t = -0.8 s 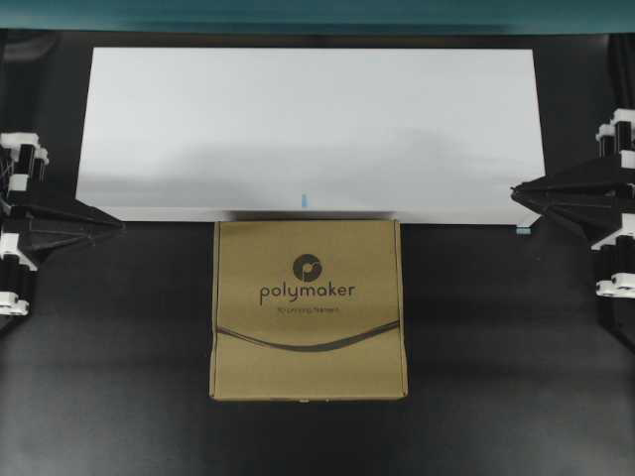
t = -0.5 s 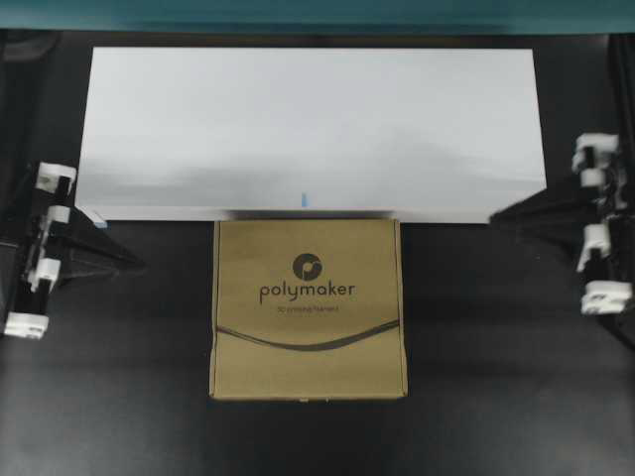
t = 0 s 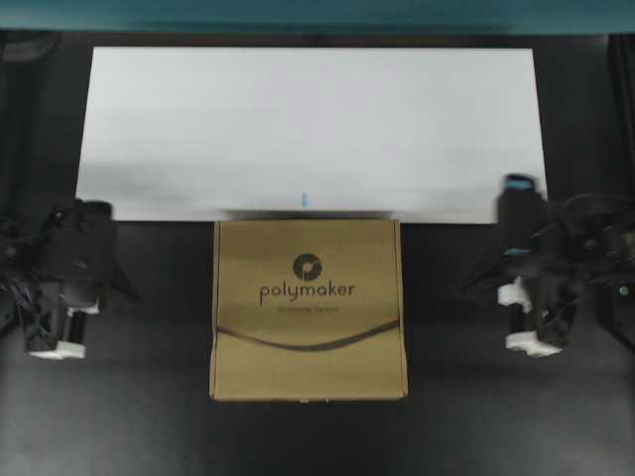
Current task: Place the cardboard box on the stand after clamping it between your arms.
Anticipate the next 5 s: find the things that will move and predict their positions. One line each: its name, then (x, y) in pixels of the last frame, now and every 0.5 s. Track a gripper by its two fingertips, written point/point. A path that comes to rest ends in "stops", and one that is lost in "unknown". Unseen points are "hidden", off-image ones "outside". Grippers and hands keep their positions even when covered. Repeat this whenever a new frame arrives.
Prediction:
brown cardboard box: (309, 310) (309, 310) (307, 310) (306, 309) (304, 302) (310, 284) (308, 257) (308, 223) (316, 170) (313, 139) (309, 114)
robot's left gripper: (149, 294)/(148, 301) (181, 292)/(176, 325) (214, 282)/(209, 338) (233, 276)/(230, 331) (224, 260)/(222, 318) (229, 234)/(229, 297) (226, 215)/(222, 278) (229, 172)/(231, 234) (240, 126)/(251, 183) (244, 91)/(249, 148) (237, 70)/(246, 125)
robot's right gripper: (457, 307)/(456, 297) (436, 326)/(436, 297) (406, 348)/(406, 290) (383, 348)/(384, 291) (389, 345)/(390, 285) (401, 330)/(402, 266) (393, 309)/(394, 243) (390, 261)/(393, 197) (394, 213)/(397, 153) (381, 175)/(383, 117) (378, 149)/(381, 91)

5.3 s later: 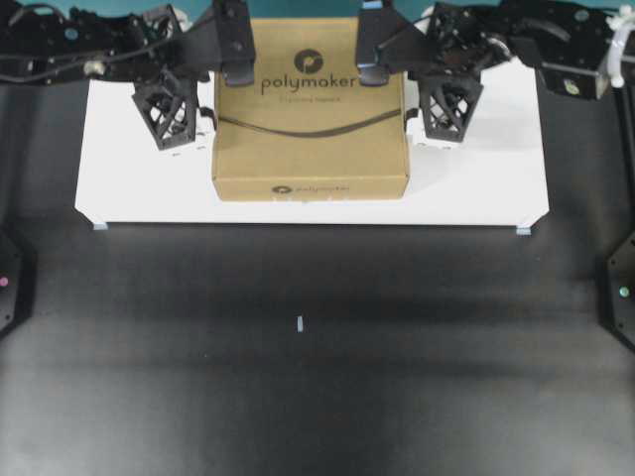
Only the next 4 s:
robot's left gripper: (231, 71)/(241, 126) (210, 68)/(220, 124) (179, 80)/(188, 143) (127, 164)/(125, 236) (118, 184)/(111, 258) (117, 182)/(110, 256) (117, 183)/(110, 258) (112, 182)/(106, 257) (107, 180)/(102, 256)
robot's right gripper: (384, 138)/(388, 80) (410, 147)/(418, 90) (441, 170)/(456, 110) (452, 239)/(457, 169) (487, 252)/(489, 179) (488, 250)/(489, 177) (488, 255)/(489, 183) stops

